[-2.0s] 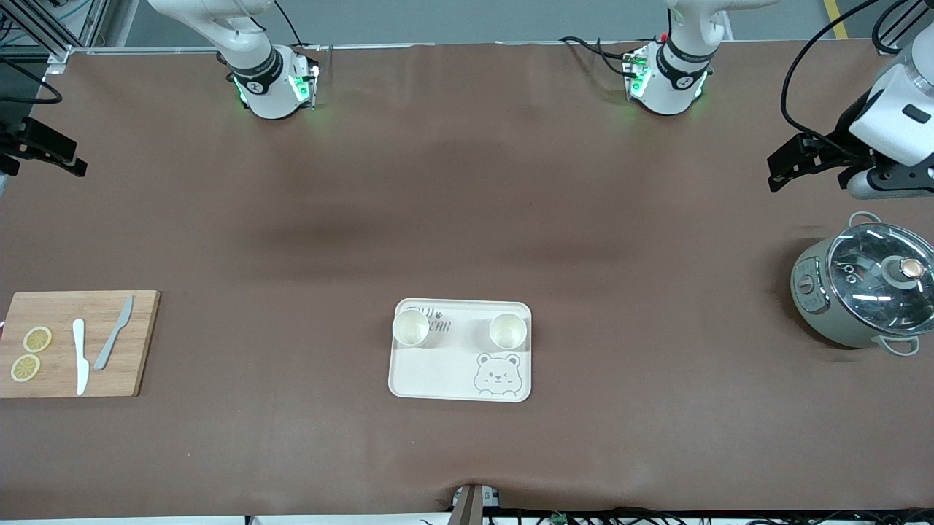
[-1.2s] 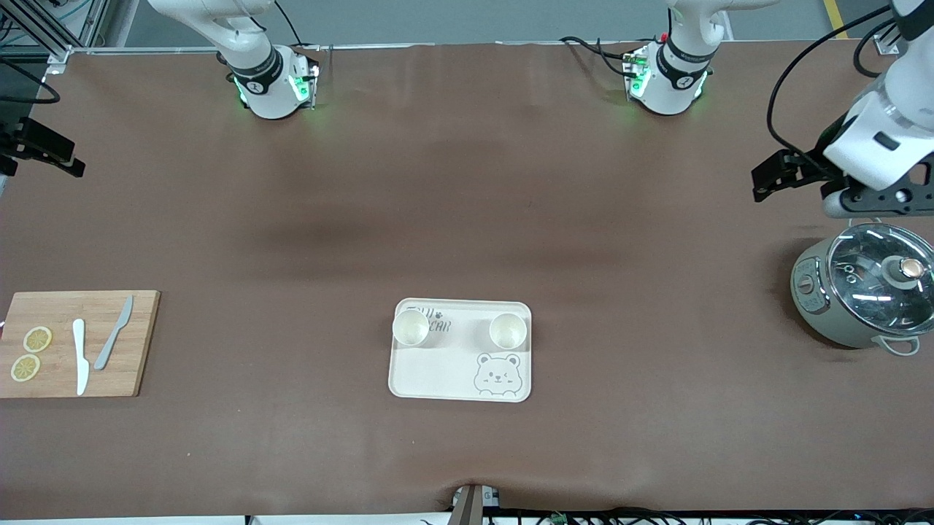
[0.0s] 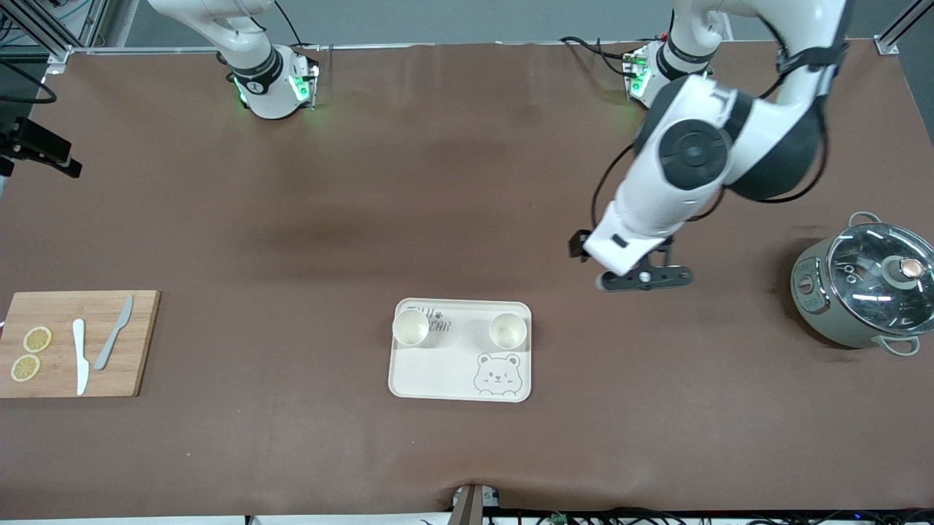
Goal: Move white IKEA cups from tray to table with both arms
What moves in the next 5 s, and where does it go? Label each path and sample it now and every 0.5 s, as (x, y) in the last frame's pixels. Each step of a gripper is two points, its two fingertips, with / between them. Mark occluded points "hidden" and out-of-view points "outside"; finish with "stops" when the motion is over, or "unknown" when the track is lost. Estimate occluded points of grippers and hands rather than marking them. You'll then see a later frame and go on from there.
white cup: (508, 331) (508, 331) (508, 331) (508, 331) (508, 331) (510, 331) (520, 330) (564, 317) (617, 306) (658, 305) (680, 307)
robot's left gripper: (581, 258)/(631, 254) (523, 284)/(568, 276) (517, 307)/(553, 298) (505, 329)/(538, 319) (512, 330)/(526, 325) (518, 330)/(519, 330) (523, 330)/(524, 330) (583, 313)/(584, 312) (631, 298)/(632, 297) (675, 305)/(676, 305) (699, 306)/(700, 306)
robot's right gripper: (14, 171)/(77, 172) (14, 171)/(77, 172) (13, 174)/(76, 175) (31, 197)/(92, 197) (58, 218)/(115, 218) (78, 226)/(133, 227) (89, 235)/(138, 245) (145, 239)/(195, 249) (246, 299)/(282, 314) (343, 313)/(375, 334) (386, 309)/(417, 328)

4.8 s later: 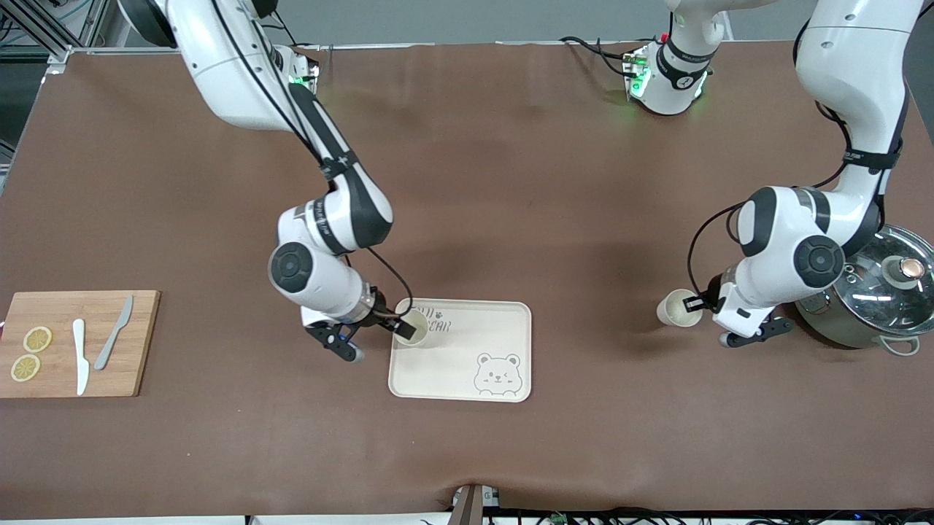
white cup: (412, 328) (415, 326) (409, 321) (336, 304) (264, 287) (211, 275) stops
robot's left gripper: (693, 306)/(694, 306) (694, 306)/(699, 305) (690, 310)/(721, 302) (716, 307)/(759, 295) (720, 303)/(764, 290) (735, 293)/(782, 281) (754, 285)/(806, 276) (787, 260)/(844, 249) (807, 232)/(868, 221) (815, 187)/(883, 182) (809, 150)/(876, 147)
robot's right gripper: (379, 311)/(410, 331) (397, 309)/(415, 320) (406, 319)/(407, 320) (344, 304)/(345, 304) (257, 282)/(258, 283) (189, 273)/(190, 273) (194, 269)/(195, 269) (181, 267)/(203, 266) (124, 300)/(163, 296) (37, 298)/(89, 290) outside/(31, 218)

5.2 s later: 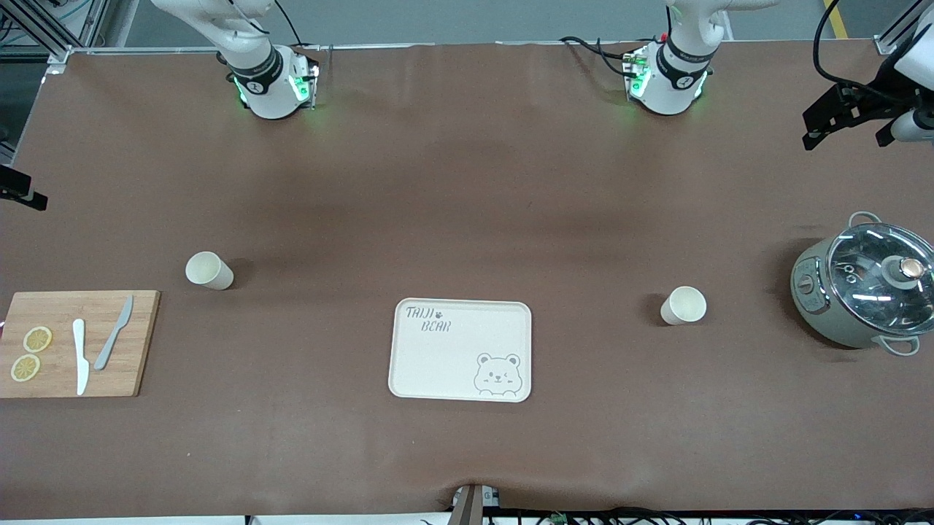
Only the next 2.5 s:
robot's left gripper: (808, 146)/(875, 143) (800, 145)/(866, 143) (796, 149)/(861, 147) (791, 167)/(854, 165) (800, 171)/(864, 169) (802, 172)/(866, 170)
robot's right gripper: outside/(43, 205) (16, 180)/(75, 169) (9, 169)/(72, 159) (7, 163)/(70, 159) (12, 167)/(74, 161) (15, 167)/(77, 161)

